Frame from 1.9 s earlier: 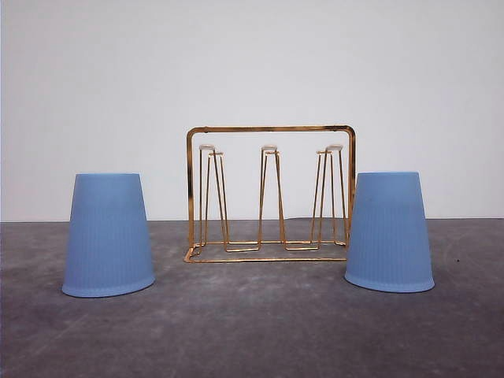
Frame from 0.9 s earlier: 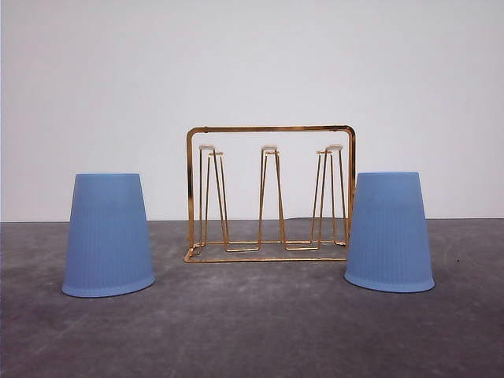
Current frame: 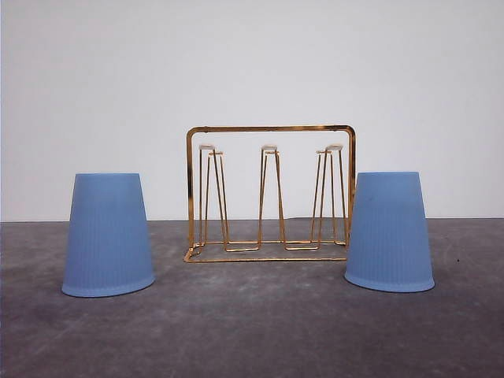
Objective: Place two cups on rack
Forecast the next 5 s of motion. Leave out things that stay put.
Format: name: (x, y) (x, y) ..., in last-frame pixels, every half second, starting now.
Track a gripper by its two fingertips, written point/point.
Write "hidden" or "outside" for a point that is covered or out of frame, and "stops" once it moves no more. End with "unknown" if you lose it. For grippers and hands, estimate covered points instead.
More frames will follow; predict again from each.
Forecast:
blue ribbed cup: (109, 235) (109, 235) (109, 235) (109, 235) (109, 235) (108, 234) (106, 234) (135, 162) (177, 104) (204, 156) (208, 187)
robot's left gripper: outside outside outside outside outside/(29, 89) (101, 149)/(140, 133) (104, 210)/(144, 205) (113, 194)/(135, 191) (176, 51)/(195, 44) (199, 153)/(229, 149) (194, 150)/(225, 146)
robot's right gripper: outside outside (477, 69)/(477, 69) (452, 90)/outside (452, 91)/outside (452, 91)/outside (452, 91)/outside (452, 91)/outside (452, 91)/outside (453, 91)/outside (427, 82)/(481, 101)

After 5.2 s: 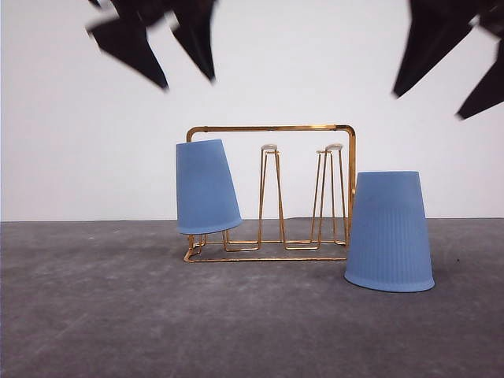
blue ribbed cup: (389, 232) (390, 232) (394, 230) (375, 85) (349, 123) (336, 186) stops
robot's left gripper: (181, 90)/(212, 82) (46, 81)/(83, 76) outside/(23, 181) outside/(31, 170) outside/(35, 168) outside/(41, 165) outside/(29, 161) outside/(23, 159) outside/(1, 162) (4, 160)/(5, 160) outside
robot's right gripper: (389, 98)/(441, 117) (353, 194)/(403, 204) (353, 211)/(378, 217) (341, 49)/(363, 58) (316, 103)/(337, 108) (299, 159)/(335, 168) (371, 73)/(412, 84) (479, 117)/outside outside outside (486, 88)/(487, 88)

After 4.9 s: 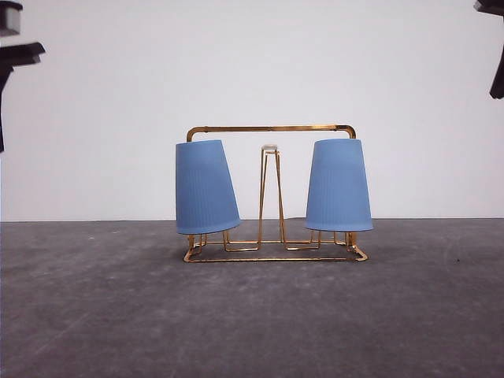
robot's right gripper: (489, 94)/(490, 94) (475, 64)/(476, 64) (468, 40)/(469, 40) (468, 38)/(469, 38) (470, 39)/(471, 39) outside outside outside stops

